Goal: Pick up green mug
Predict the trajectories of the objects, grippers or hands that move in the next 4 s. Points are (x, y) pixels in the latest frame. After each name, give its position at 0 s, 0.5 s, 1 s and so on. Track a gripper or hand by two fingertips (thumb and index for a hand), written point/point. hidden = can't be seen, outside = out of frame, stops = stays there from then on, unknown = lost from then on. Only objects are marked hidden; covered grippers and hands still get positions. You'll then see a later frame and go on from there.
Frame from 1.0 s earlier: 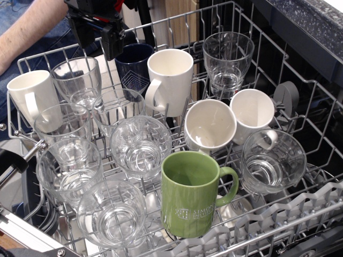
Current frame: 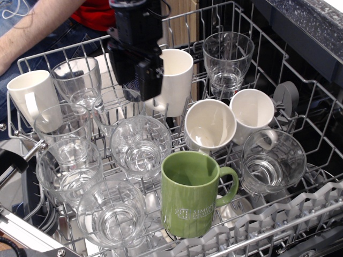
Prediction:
green mug: (192, 194) (192, 194) (192, 194) (192, 194) (192, 194) (190, 195) (185, 199) (184, 178) (178, 150)
black robot gripper: (122, 85)/(146, 100) (163, 111)/(193, 129) (181, 142)/(213, 158) (181, 169)/(214, 189) (186, 191)/(220, 215) (190, 197)/(214, 217) (199, 207)/(207, 215) (199, 186)/(208, 194) (195, 157)/(204, 166)
human hand on the left: outside outside outside outside (19, 12)/(30, 19) (26, 14)/(30, 21) (26, 15)/(31, 21) outside outside

